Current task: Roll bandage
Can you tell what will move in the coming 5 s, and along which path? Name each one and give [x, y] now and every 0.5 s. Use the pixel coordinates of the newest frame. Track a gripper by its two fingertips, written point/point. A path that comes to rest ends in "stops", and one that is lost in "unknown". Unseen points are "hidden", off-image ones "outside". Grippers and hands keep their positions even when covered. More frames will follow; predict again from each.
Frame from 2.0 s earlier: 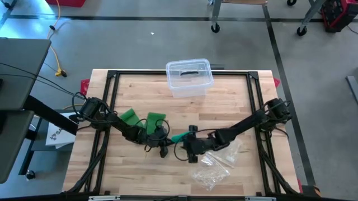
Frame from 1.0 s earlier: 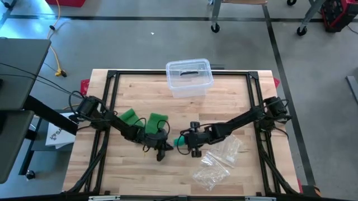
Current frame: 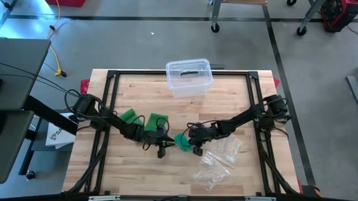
clear plastic bag: [225, 150] [225, 150] [225, 147] [225, 147] [225, 147] [219, 153] [206, 162] [198, 166] [201, 162] stops
clear plastic bag: [210, 173] [210, 173] [210, 173] [209, 173] [210, 171] hidden [228, 170] stops
robot's left gripper: [175, 142]/[175, 145] [174, 143]/[174, 146] [173, 148]/[173, 151] [182, 142]/[183, 146] [184, 151]/[184, 154] [186, 153]/[186, 157] [186, 164]/[183, 170] [189, 168]/[188, 175] [190, 167]/[190, 168] [192, 160]/[192, 161] [191, 162]/[191, 162]
robot's right gripper: [188, 144]/[188, 142] [193, 144]/[194, 138] [204, 166]/[205, 160] [216, 165]/[218, 160] [216, 160]/[218, 155] [219, 157]/[219, 157] [206, 168]/[206, 168] [195, 172]/[195, 172] [197, 161]/[197, 160] [194, 165]/[195, 158] [192, 163]/[193, 157]

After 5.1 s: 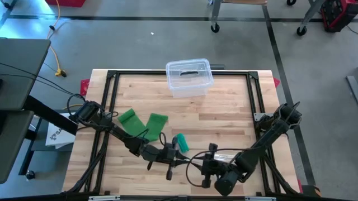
robot's left gripper: [191, 163]/[191, 163] [189, 166]/[187, 171] [185, 162]/[185, 165] [186, 163]/[186, 165] [185, 161]/[185, 168] [186, 162]/[186, 164] [188, 161]/[187, 166] [185, 162]/[184, 166] [186, 163]/[186, 163] [187, 159]/[187, 164] [184, 161]/[183, 165]

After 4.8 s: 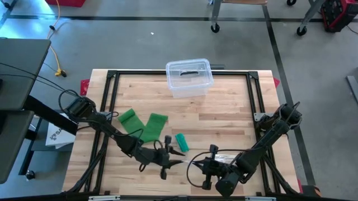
robot's right gripper: [193, 162]/[193, 162] [193, 162]/[193, 162] [193, 162]/[193, 162] [193, 162]/[193, 162] [193, 162]/[193, 162] [193, 162]/[193, 162] [193, 162]/[193, 162] [193, 162]/[193, 162] [193, 162]/[193, 162] [193, 161]/[193, 160] [186, 158]/[187, 151]

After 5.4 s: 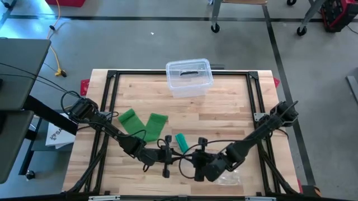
robot's left gripper: [185, 157]/[185, 157] [184, 159]/[184, 159] [184, 159]/[184, 159] [184, 160]/[184, 160] [184, 161]/[184, 161] [184, 162]/[184, 162] [184, 163]/[184, 163] [185, 163]/[185, 163] [184, 167]/[184, 167] stops
robot's right gripper: [185, 158]/[186, 156] [190, 161]/[190, 160] [200, 167]/[200, 166] [205, 169]/[205, 168] [196, 162]/[198, 157] [197, 162]/[199, 157] [201, 173]/[202, 167] [203, 175]/[204, 169] [199, 175]/[200, 169] [196, 172]/[196, 166] [195, 171]/[196, 165]

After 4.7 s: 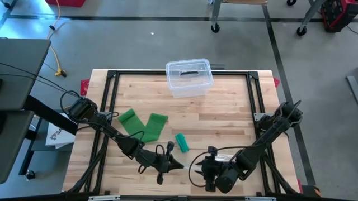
clear plastic bag: [197, 169] [197, 169] [201, 168] [201, 163] [198, 154] [194, 147] [193, 146] [194, 143] [199, 137] [202, 133] [201, 132]
robot's left gripper: [184, 168]/[184, 168] [184, 168]/[184, 168] [185, 169]/[185, 169] [187, 155]/[186, 163] [185, 152]/[185, 161] [187, 136]/[189, 144] [195, 143]/[194, 151] [194, 137]/[194, 144] [195, 127]/[196, 134] [196, 120]/[198, 127] [198, 121]/[199, 128]
robot's right gripper: [195, 171]/[196, 165] [196, 169]/[197, 164] [199, 167]/[199, 164] [203, 158]/[203, 158] [207, 150]/[207, 150] [204, 149]/[204, 149] [200, 147]/[200, 147] [200, 140]/[200, 140] [202, 131]/[202, 131] [203, 127]/[203, 127] [205, 130]/[205, 130]

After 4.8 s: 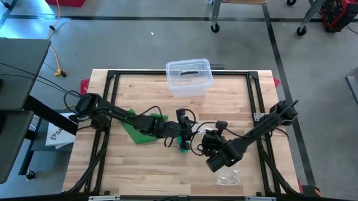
clear plastic bag: [201, 132] [201, 133] [201, 132] [200, 131] [199, 128] [197, 118] [197, 117] [192, 118] [186, 121] [190, 125] [191, 124]
robot's left gripper: [198, 123]/[199, 131] [198, 124]/[198, 131] [198, 122]/[198, 129] [198, 119]/[199, 127] [198, 119]/[199, 126] [197, 116]/[197, 123] [194, 117]/[195, 123] [188, 123]/[188, 123] [176, 123]/[176, 123] [184, 134]/[184, 134] [190, 132]/[190, 132]
robot's right gripper: [206, 129]/[206, 129] [204, 131]/[204, 131] [203, 130]/[203, 130] [204, 128]/[204, 128] [203, 126]/[203, 126] [202, 124]/[202, 124] [203, 126]/[203, 126] [199, 130]/[199, 129] [203, 148]/[205, 142] [189, 147]/[191, 141] [194, 137]/[195, 131]

